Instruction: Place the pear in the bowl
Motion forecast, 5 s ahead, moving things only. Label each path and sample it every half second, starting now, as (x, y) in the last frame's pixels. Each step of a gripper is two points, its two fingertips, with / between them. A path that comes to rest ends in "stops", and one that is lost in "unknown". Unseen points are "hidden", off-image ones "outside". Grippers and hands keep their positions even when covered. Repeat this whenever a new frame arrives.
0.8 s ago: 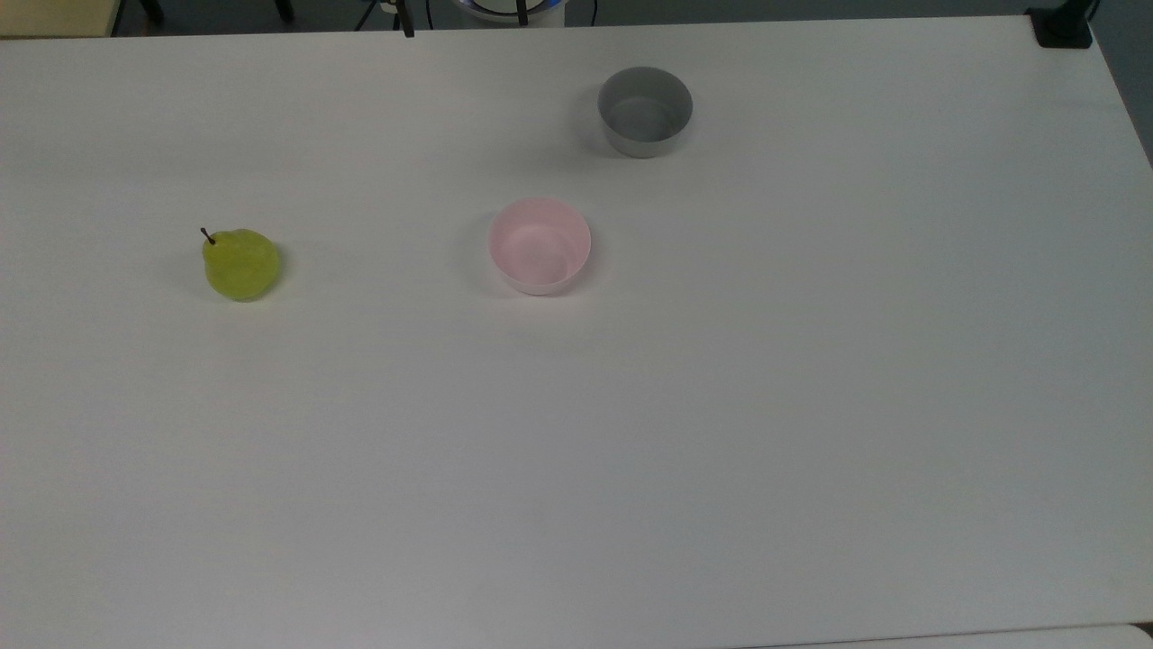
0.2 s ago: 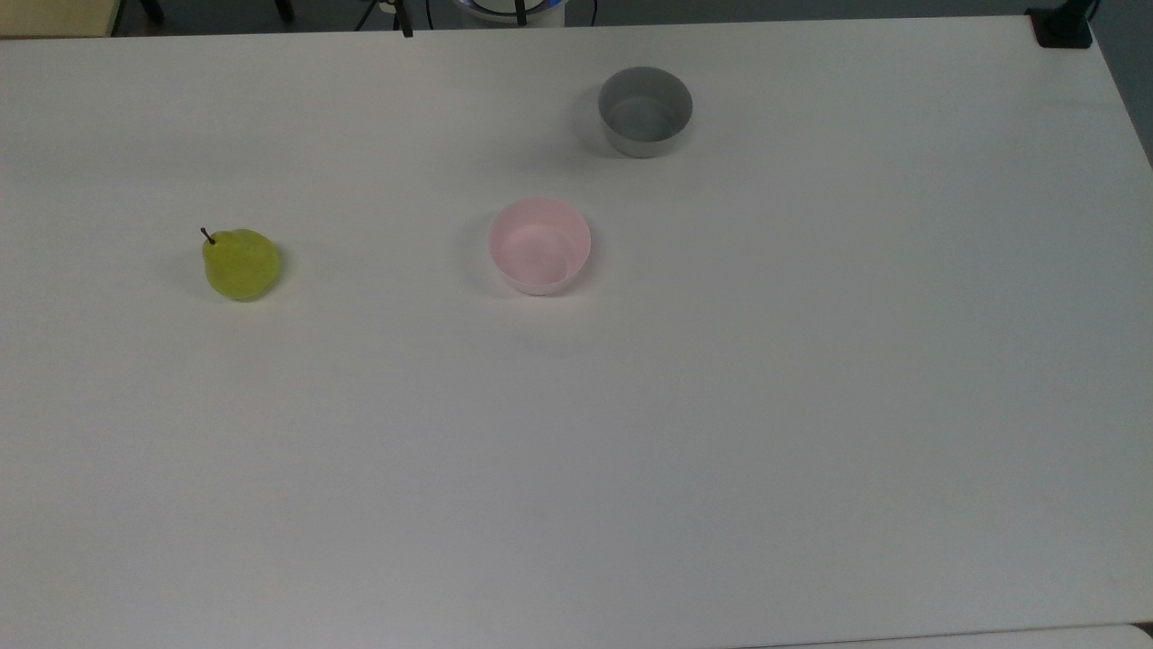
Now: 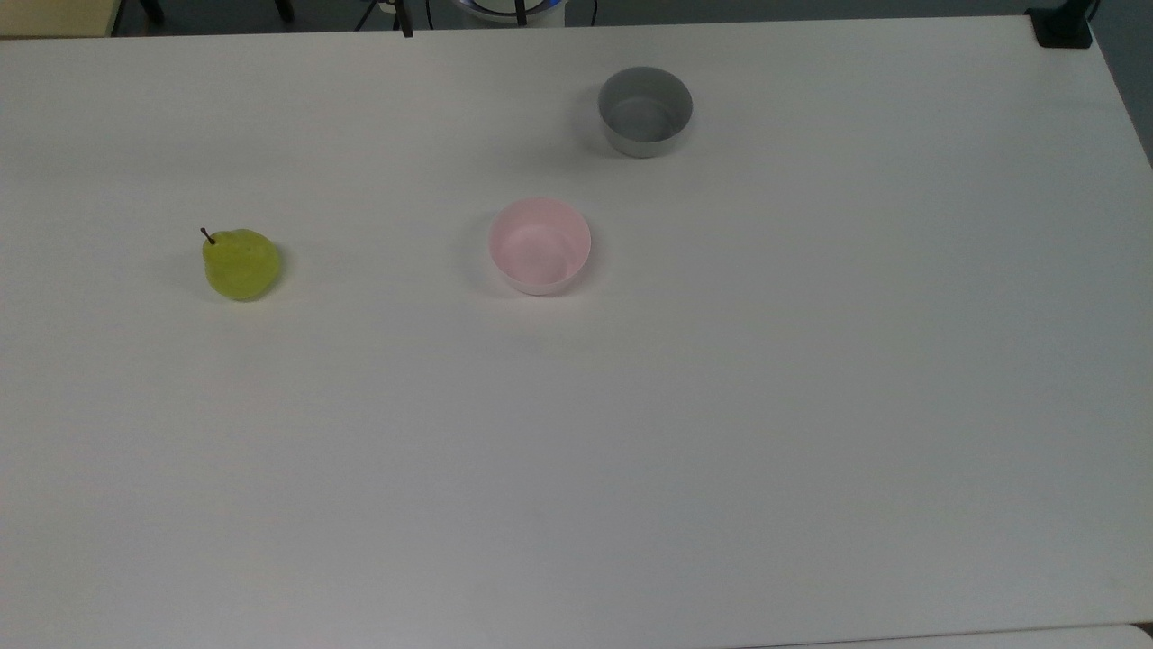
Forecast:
green pear: (241, 263) (241, 263) (241, 263) (241, 263) (241, 263) (241, 263) (241, 263) (241, 263) (241, 266) (239, 269) (237, 235)
black two-finger gripper: (407, 36)/(521, 25) (390, 31)/(505, 23) (330, 29)/(448, 28) (214, 53)/(334, 60) (116, 113)/(232, 120) (124, 170)/(226, 174) (164, 208)/(255, 211) (173, 237)/(262, 240) (190, 260)/(265, 262) (200, 269)/(266, 269) (196, 236)/(267, 235)

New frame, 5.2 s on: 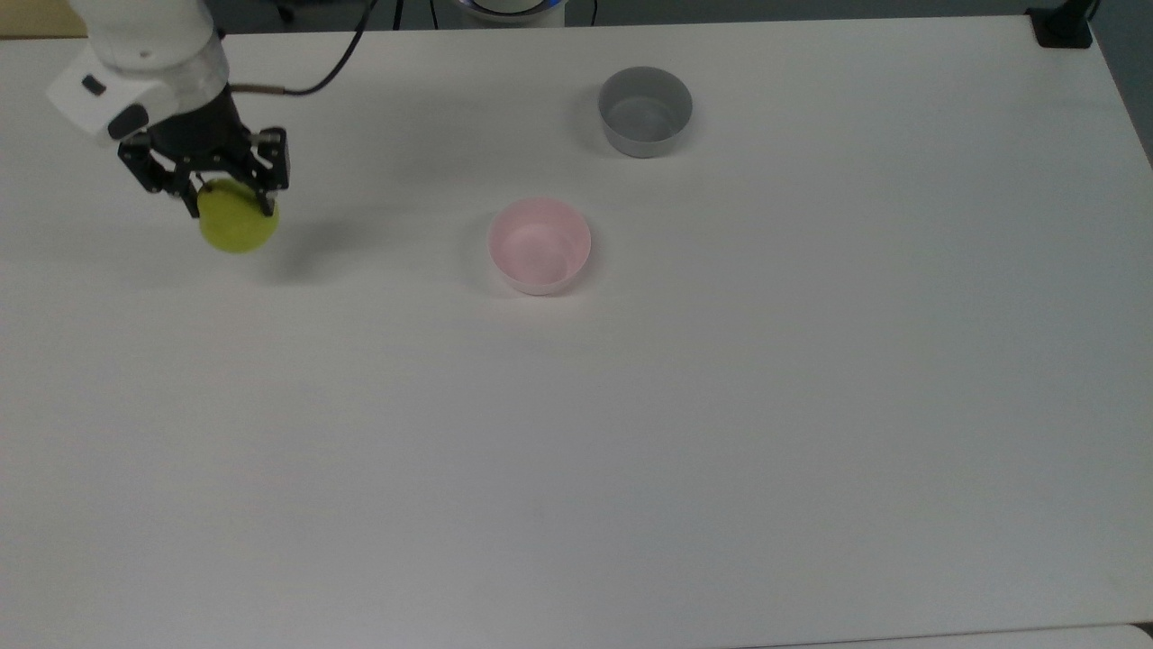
green pear: (236, 215) (278, 120) (371, 69) (467, 93) (511, 186) (544, 226) (542, 233) (537, 239) stops
black two-finger gripper: (195, 216)/(268, 215) (233, 123)/(314, 119) (326, 70)/(409, 65) (426, 97)/(505, 89) (478, 190)/(546, 183) (514, 231)/(576, 224) (510, 237)/(577, 231) (498, 239)/(579, 235) (472, 202)/(565, 200) (406, 122)/(510, 129) (340, 62)/(451, 74)

